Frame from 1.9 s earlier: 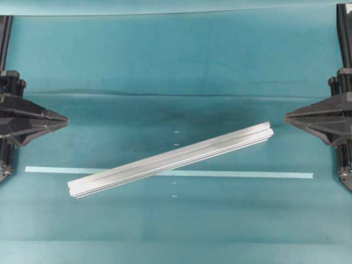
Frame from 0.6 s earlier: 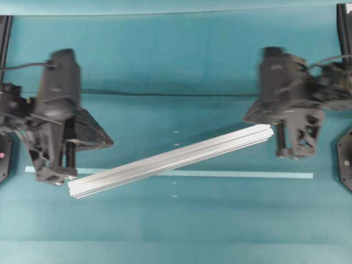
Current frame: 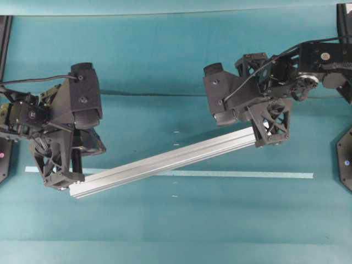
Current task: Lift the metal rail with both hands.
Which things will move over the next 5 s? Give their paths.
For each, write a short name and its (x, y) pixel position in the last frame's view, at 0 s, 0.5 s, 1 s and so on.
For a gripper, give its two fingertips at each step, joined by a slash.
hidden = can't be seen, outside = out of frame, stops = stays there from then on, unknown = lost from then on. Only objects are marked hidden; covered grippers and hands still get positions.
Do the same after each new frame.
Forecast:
silver metal rail: (171, 160) (171, 160) (171, 160) (171, 160) (171, 160) (171, 160) (171, 160) (172, 160) (172, 160) (170, 155) (166, 133)
robot's left gripper: (110, 148)/(110, 150) (107, 135)/(112, 176) (105, 144)/(113, 181) (107, 151)/(116, 186) (108, 155)/(116, 190) (108, 160)/(115, 194) (110, 162)/(116, 195) (112, 172)/(114, 186) (113, 173)/(115, 186) (111, 171)/(113, 183) (97, 141)/(99, 155)
robot's right gripper: (236, 121)/(234, 115) (241, 142)/(229, 103) (239, 147)/(228, 110) (244, 154)/(233, 120) (242, 157)/(231, 124) (242, 159)/(231, 126) (241, 158)/(231, 126) (239, 151)/(233, 134) (239, 151)/(234, 136) (237, 147)/(232, 132) (245, 133)/(241, 115)

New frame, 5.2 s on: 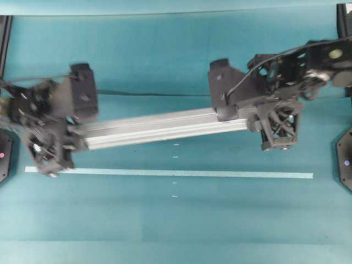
silver metal rail: (165, 126) (163, 120) (166, 112) (174, 83) (175, 75) (174, 91) (174, 117) (173, 133) (173, 147) (174, 156) (175, 158)
robot's left gripper: (90, 130)/(92, 144) (86, 112)/(87, 128) (88, 93)/(89, 111) (84, 65)/(85, 86) (85, 57)/(86, 79) (98, 80)/(100, 99) (100, 107)/(101, 123) (108, 124)/(108, 138) (115, 138)/(116, 151) (114, 148)/(114, 160) (116, 151)/(116, 163)
robot's right gripper: (248, 130)/(245, 113) (254, 134)/(252, 116) (265, 131)/(264, 111) (285, 108)/(284, 85) (286, 105)/(285, 81) (275, 118)/(275, 97) (255, 137)/(255, 119) (245, 152)/(245, 136) (239, 165)/(238, 151) (235, 172)/(234, 157) (238, 174)/(238, 160)

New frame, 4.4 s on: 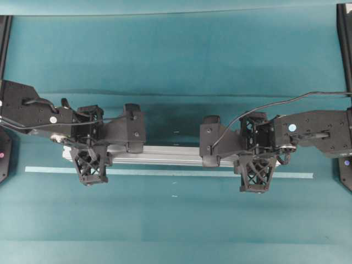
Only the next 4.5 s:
robot's left gripper: (113, 145)/(114, 158) (116, 151)/(117, 163) (116, 151)/(117, 163) (116, 152)/(116, 164) (119, 153)/(120, 165) (122, 155)/(122, 168) (123, 145)/(124, 178) (123, 136)/(121, 173) (111, 116)/(109, 157) (88, 91)/(86, 137)
robot's right gripper: (234, 170)/(234, 156) (238, 174)/(237, 160) (238, 174)/(238, 160) (236, 174)/(236, 160) (238, 173)/(238, 159) (240, 178)/(239, 155) (238, 184)/(236, 150) (230, 166)/(231, 129) (242, 146)/(244, 104) (275, 131)/(275, 83)

